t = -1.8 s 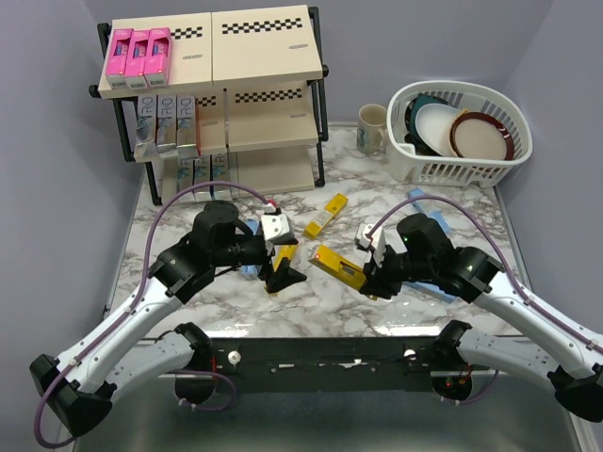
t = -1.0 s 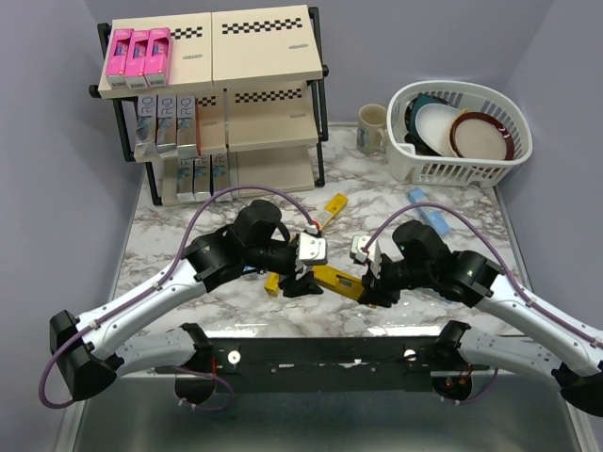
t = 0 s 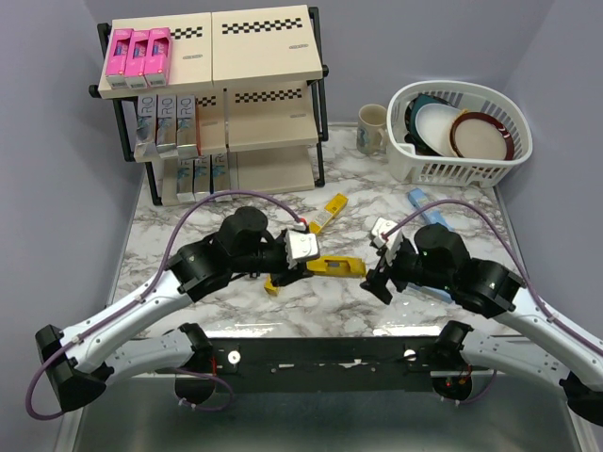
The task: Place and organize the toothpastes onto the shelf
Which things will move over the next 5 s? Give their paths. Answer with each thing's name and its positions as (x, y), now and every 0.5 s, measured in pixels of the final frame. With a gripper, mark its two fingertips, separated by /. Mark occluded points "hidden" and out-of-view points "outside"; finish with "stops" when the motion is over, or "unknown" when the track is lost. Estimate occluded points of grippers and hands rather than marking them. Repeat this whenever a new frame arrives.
yellow toothpaste box: (332, 266) (318, 167) (305, 67) (296, 40) (269, 49) hidden hidden hidden hidden hidden (234, 50)
robot's left gripper: (312, 260)/(314, 274) (283, 195)/(294, 206) (280, 92)/(297, 97) (279, 52)/(296, 54) (270, 56)/(284, 56) (250, 63)/(265, 63) (238, 64)/(252, 64) (233, 64)/(255, 63) (231, 63)/(245, 62) (215, 61)/(251, 58) (184, 96)/(229, 97)
robot's right gripper: (362, 283)/(377, 253) (386, 248)/(420, 232) (389, 246)/(424, 234) (387, 247)/(422, 235) (385, 249)/(419, 236) (383, 250)/(417, 237) (382, 251)/(416, 237) (382, 251)/(415, 237) (381, 252)/(414, 238) (380, 253)/(413, 238) (367, 259)/(398, 244)

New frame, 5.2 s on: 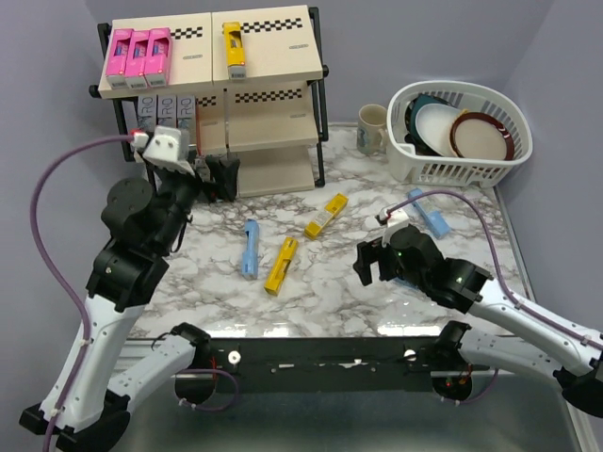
yellow toothpaste box: (326, 216) (326, 216) (326, 216) (326, 216) (327, 217) hidden hidden (337, 234) (332, 255) (330, 265) (327, 274)
robot's left gripper: (199, 151)/(239, 159) (217, 228)/(249, 238) (207, 225)/(240, 232) (207, 225)/(240, 233) (207, 225)/(240, 233) (209, 225)/(242, 233) (232, 227)/(262, 241) (271, 224)/(293, 254) (295, 226)/(306, 258) (311, 240)/(313, 269) (312, 250)/(311, 272)
robot's right gripper: (355, 264)/(385, 251) (335, 250)/(366, 247) (317, 207)/(347, 215) (312, 219)/(338, 227) (308, 230)/(328, 236) (325, 243)/(338, 245) (337, 249)/(351, 248) (346, 265)/(357, 259) (348, 287)/(357, 279) (348, 297)/(355, 287) (348, 300)/(355, 290)

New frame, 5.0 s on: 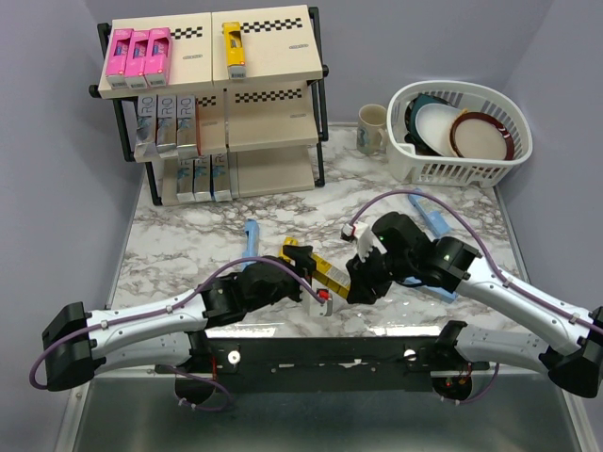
yellow toothpaste box: (327, 274) (328, 275) (329, 272) (333, 243) (338, 239) (336, 233) (338, 234) (341, 236) (343, 238) (347, 239) (352, 238)
robot's left gripper: (312, 249)/(311, 272) (311, 254)/(311, 268) (310, 261)/(311, 273) (310, 253)/(317, 262) (328, 262)/(336, 268) (332, 257)/(339, 260) (342, 257)/(346, 260) (348, 263)/(352, 266) (351, 265)/(354, 268) (350, 264)/(357, 271) (329, 252)/(349, 271)
robot's right gripper: (348, 300)/(355, 290) (348, 300)/(355, 289) (347, 287)/(364, 263) (360, 256)/(384, 234) (349, 249)/(372, 230) (343, 232)/(362, 216) (337, 232)/(345, 216) (337, 236)/(343, 222) (336, 240)/(340, 228) (338, 240)/(341, 233) (345, 231)/(349, 228)

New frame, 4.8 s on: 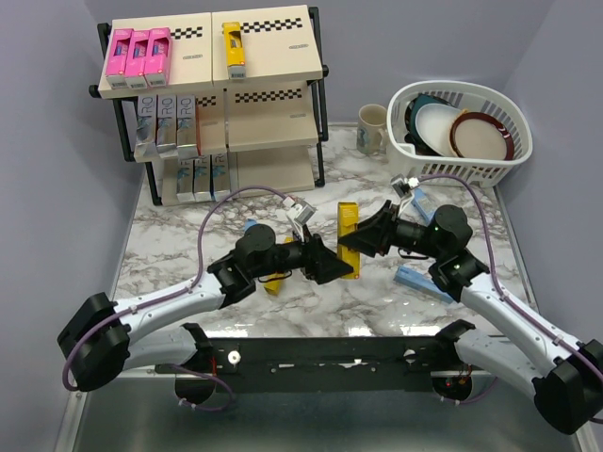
yellow toothpaste box: (349, 240) (357, 235) (363, 233) (366, 235) (367, 233) (367, 230) (355, 218) (336, 175) hidden hidden hidden
robot's left gripper: (341, 257)/(353, 268) (325, 251)/(348, 274) (341, 263)/(369, 289) (341, 256)/(367, 273) (342, 247)/(368, 261) (352, 252)/(364, 259) (345, 246)/(356, 253) (322, 207)/(334, 212) (298, 113)/(313, 116) (270, 63)/(284, 64) (261, 60)/(274, 61)
robot's right gripper: (340, 238)/(343, 232) (350, 226)/(356, 226) (358, 226)/(362, 229) (360, 228)/(364, 231) (362, 224)/(365, 227) (362, 224)/(366, 227) (363, 225)/(374, 230) (386, 227)/(406, 222) (391, 243)/(416, 238) (388, 250)/(415, 244) (382, 257)/(409, 249)

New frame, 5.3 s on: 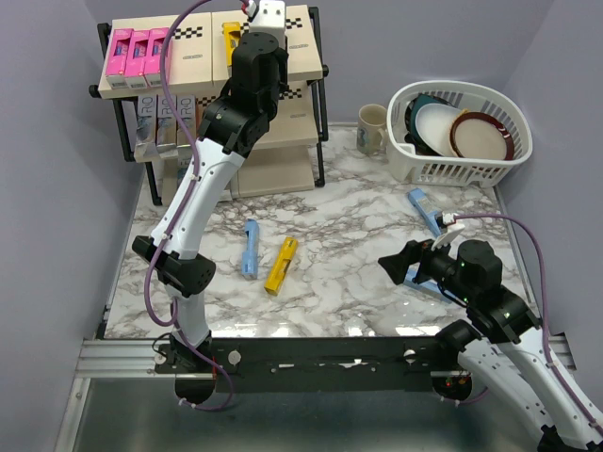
robot's left gripper: (260, 61)/(273, 61) (256, 60)/(269, 61) (255, 63)/(268, 63) (252, 61)/(266, 62) (247, 61)/(267, 61) (246, 59)/(270, 60) (225, 47)/(266, 45) (229, 61)/(270, 60) (229, 61)/(269, 60) (223, 56)/(266, 54) (213, 61)/(250, 53)

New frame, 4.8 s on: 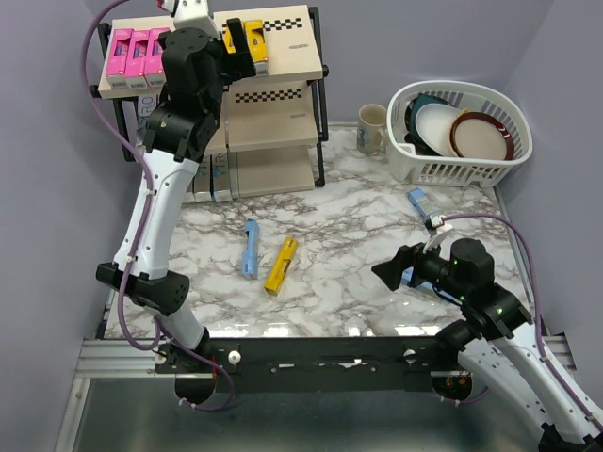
yellow toothpaste box: (281, 265) (281, 265) (281, 265) (281, 265) (281, 265) (281, 265) (281, 265) (281, 265) (293, 274) (305, 283) (298, 272)
robot's left gripper: (203, 53)/(243, 46) (222, 62)/(257, 53) (229, 62)/(263, 54) (199, 94)/(238, 92) (232, 212)/(265, 220) (258, 261)/(289, 271) (260, 274)/(287, 283) (265, 280)/(289, 286) (279, 282)/(292, 286) (304, 280)/(315, 287) (292, 266)/(300, 270)
robot's right gripper: (373, 267)/(397, 256) (373, 267)/(397, 256) (373, 267)/(397, 256) (371, 268)/(394, 257) (363, 276)/(384, 266) (358, 280)/(377, 270) (357, 282)/(376, 271) (357, 285)/(375, 274) (356, 285)/(374, 273) (354, 282)/(371, 267) (344, 291)/(354, 268)

